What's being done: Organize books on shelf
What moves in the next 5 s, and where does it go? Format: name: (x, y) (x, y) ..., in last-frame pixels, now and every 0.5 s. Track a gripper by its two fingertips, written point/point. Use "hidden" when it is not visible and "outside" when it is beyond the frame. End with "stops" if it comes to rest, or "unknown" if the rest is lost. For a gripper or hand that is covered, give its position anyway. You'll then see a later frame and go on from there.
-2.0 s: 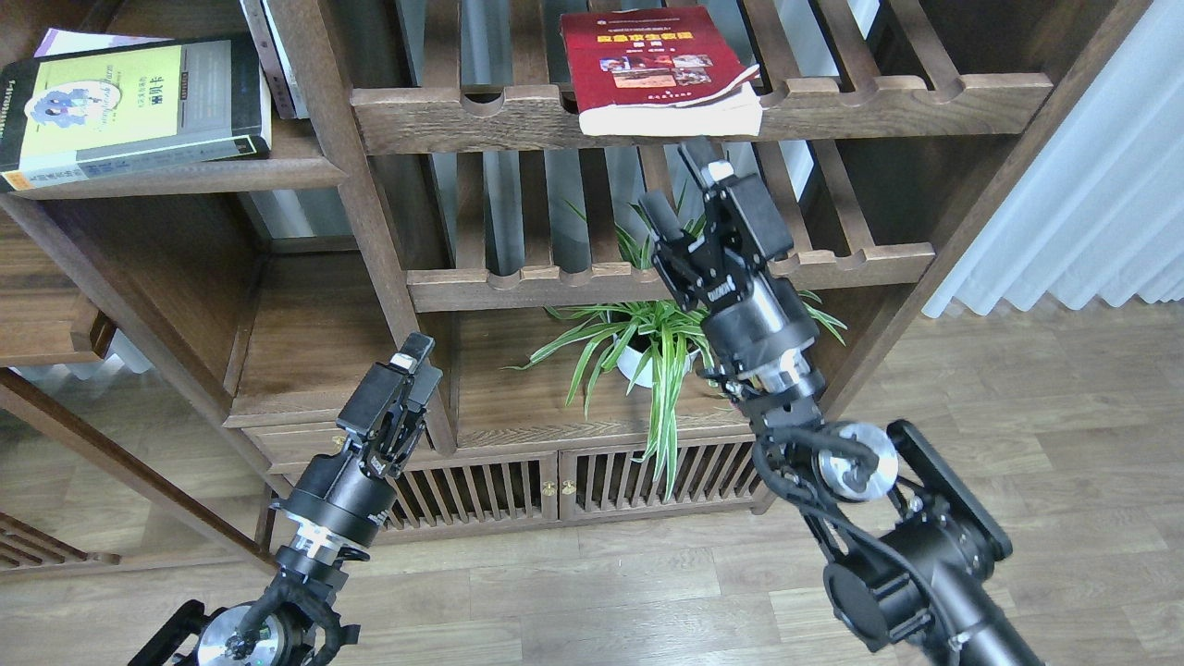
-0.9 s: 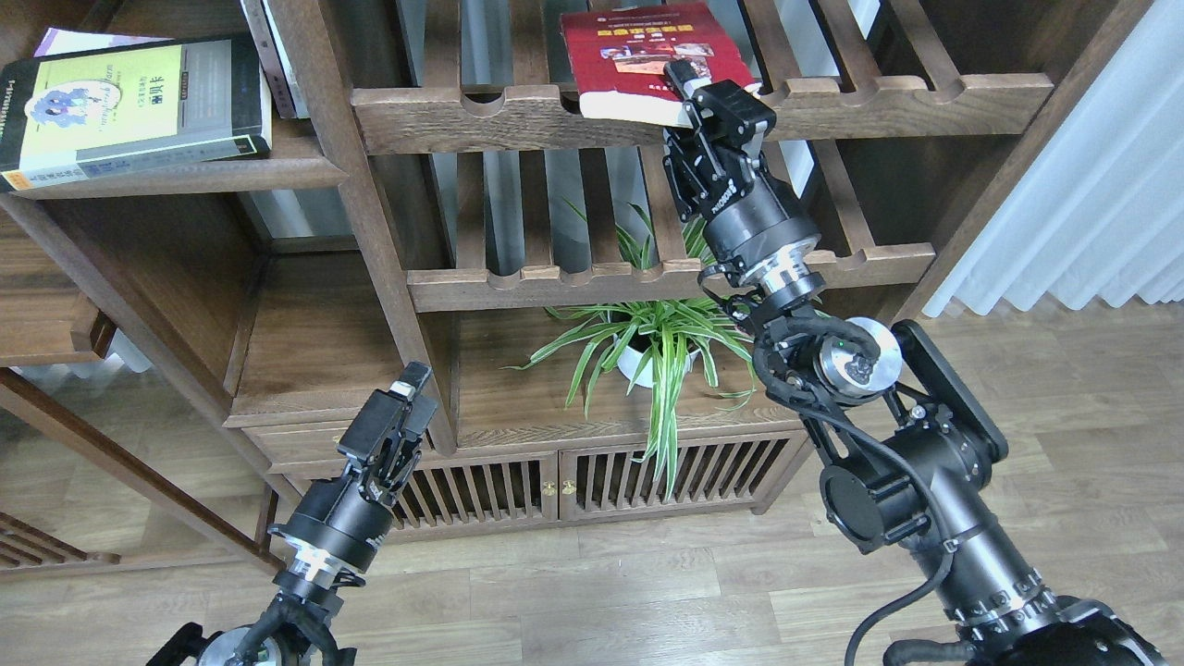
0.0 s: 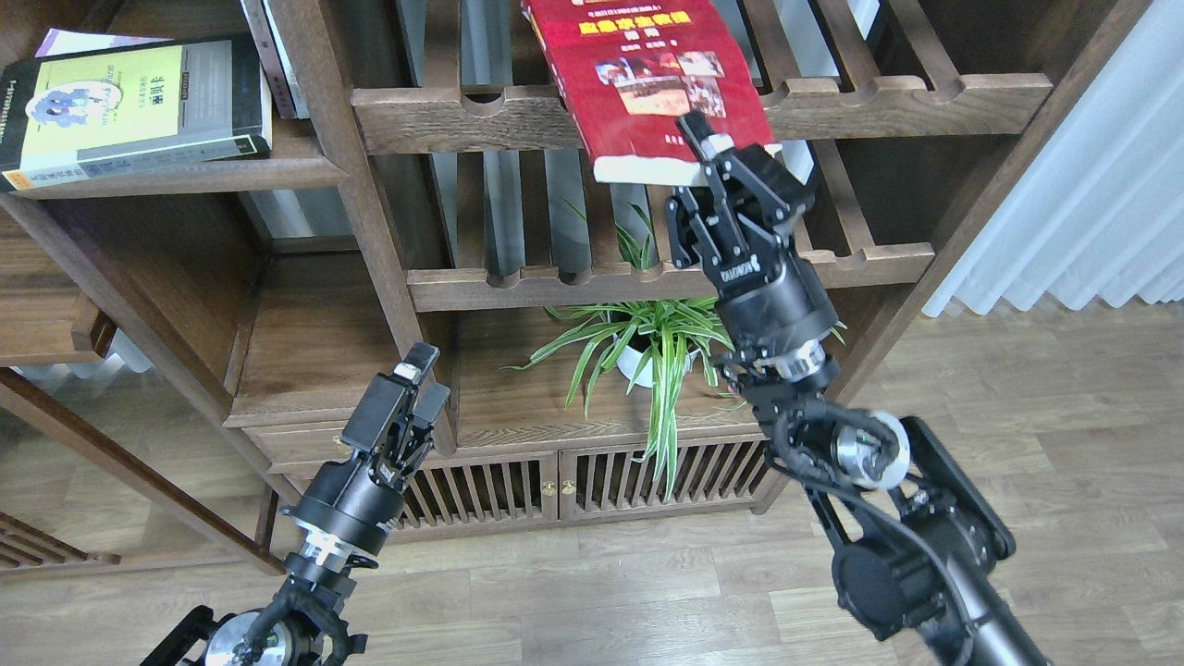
red book: (646, 67) (616, 181) (601, 198) (575, 212) (555, 225) (550, 231) (541, 231) (531, 235) (529, 233) (522, 166) (536, 79)
robot's left gripper: (407, 341)/(488, 380) (410, 286)/(495, 327) (406, 172)/(495, 209) (479, 188)/(552, 243) (467, 176)/(527, 220) (476, 169)/(520, 204) (517, 198)/(529, 209) (506, 211)/(512, 218) (502, 212)/(508, 218) (502, 148)/(506, 153) outside
robot's right gripper: (670, 129)/(666, 130) (640, 247)/(635, 249) (637, 260)/(633, 262) (598, 260)/(594, 262) (587, 273)/(582, 276) (583, 275)/(577, 279) (573, 284)/(567, 288) (583, 272)/(553, 294) (620, 254)/(564, 290) (727, 229)/(665, 241) (723, 256)/(662, 266)

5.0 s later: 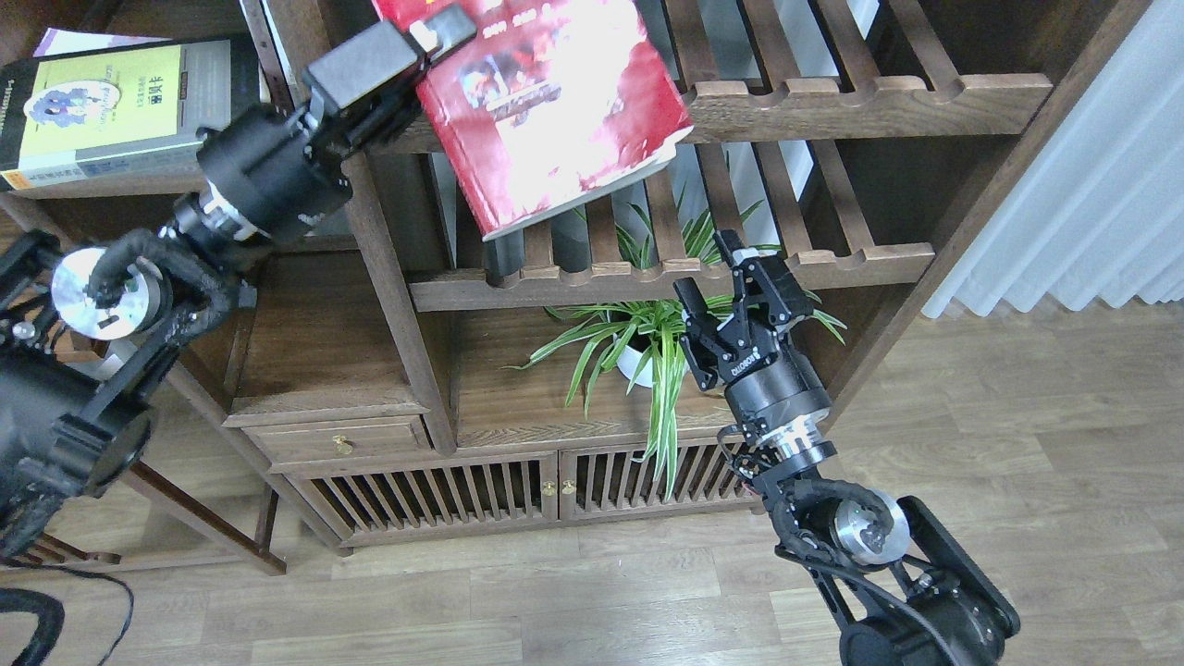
red book: (536, 78) hidden hidden (156, 1) (55, 0) hidden (12, 0) (69, 0) (121, 13) (129, 29) (104, 36)

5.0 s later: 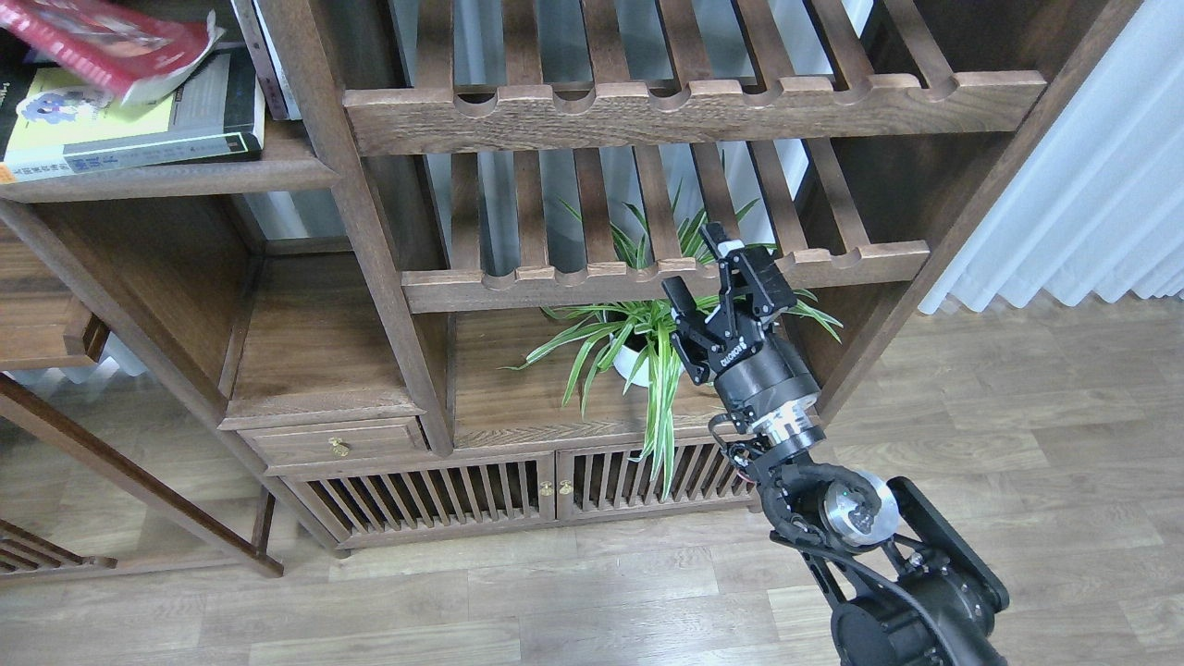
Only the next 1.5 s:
robot's left gripper: outside outside outside/(281, 19) (394, 178)/(458, 227)

